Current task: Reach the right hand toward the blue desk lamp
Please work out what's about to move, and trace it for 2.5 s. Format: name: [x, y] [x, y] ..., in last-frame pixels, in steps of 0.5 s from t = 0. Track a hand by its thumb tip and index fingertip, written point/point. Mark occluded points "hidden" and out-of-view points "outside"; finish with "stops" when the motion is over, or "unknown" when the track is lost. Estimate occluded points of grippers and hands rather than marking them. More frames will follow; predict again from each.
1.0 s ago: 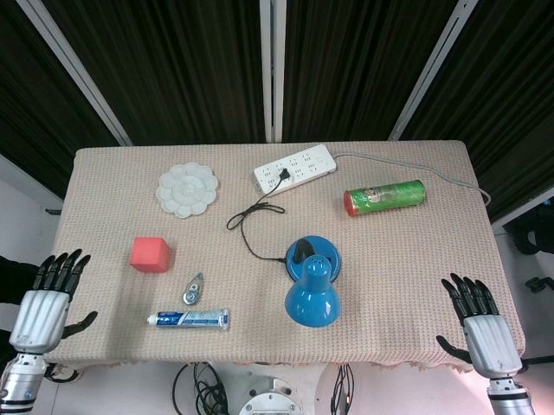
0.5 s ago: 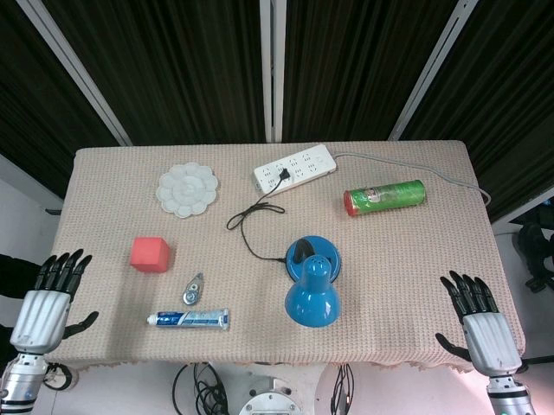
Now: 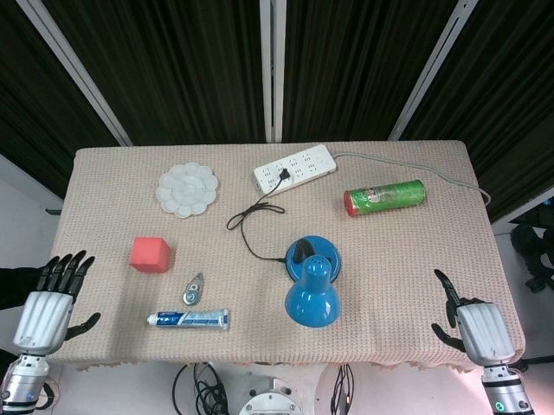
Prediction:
right robot hand: [433, 325]/[435, 271] [409, 291]/[392, 256] [365, 284]/[345, 255] [351, 284]/[330, 259] stops

